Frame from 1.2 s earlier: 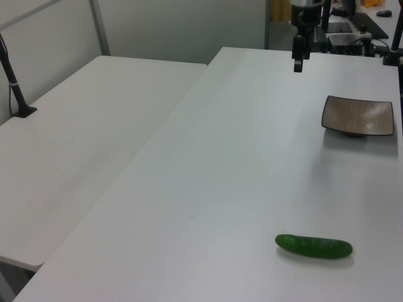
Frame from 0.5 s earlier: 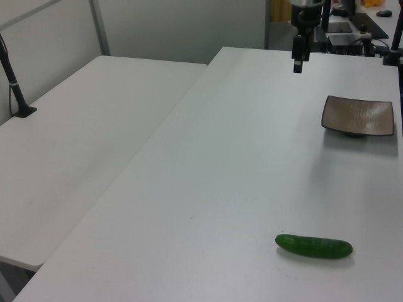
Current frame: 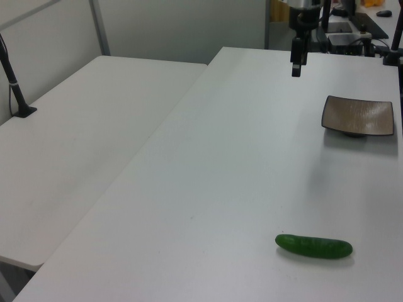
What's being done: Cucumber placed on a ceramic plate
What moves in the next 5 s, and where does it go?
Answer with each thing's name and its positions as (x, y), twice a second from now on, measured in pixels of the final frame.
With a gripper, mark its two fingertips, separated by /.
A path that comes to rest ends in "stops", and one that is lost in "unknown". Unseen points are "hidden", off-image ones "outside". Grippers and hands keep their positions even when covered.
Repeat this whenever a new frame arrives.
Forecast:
green cucumber: (314, 247) (314, 247) (314, 247) (314, 247) (314, 247) (314, 247) (314, 247) (313, 246) (307, 237) (296, 211) (280, 164)
gripper: (302, 66)/(297, 77) (299, 78)/(295, 90) (294, 96)/(290, 109) (294, 111)/(292, 126) (293, 150)/(291, 168) (313, 190)/(316, 214) (309, 226)/(313, 256) (310, 242)/(312, 262) (308, 244)/(310, 259) (294, 213)/(295, 226) (276, 164)/(275, 176)

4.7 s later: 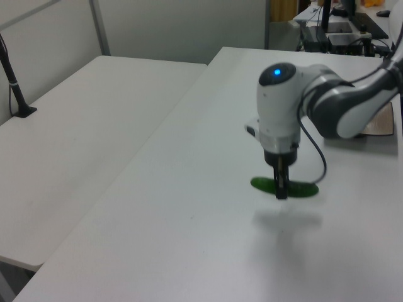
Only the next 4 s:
green cucumber: (285, 187) (275, 142) (293, 111) (320, 110) (339, 114) (352, 119) (357, 122) (356, 121) (354, 120)
gripper: (283, 189)/(283, 201) (273, 142)/(272, 153) (287, 111)/(286, 120) (320, 108)/(320, 117) (338, 115)/(338, 123) (341, 110)/(342, 127) (327, 97)/(325, 113) (306, 66)/(298, 77) (303, 70)/(296, 82)

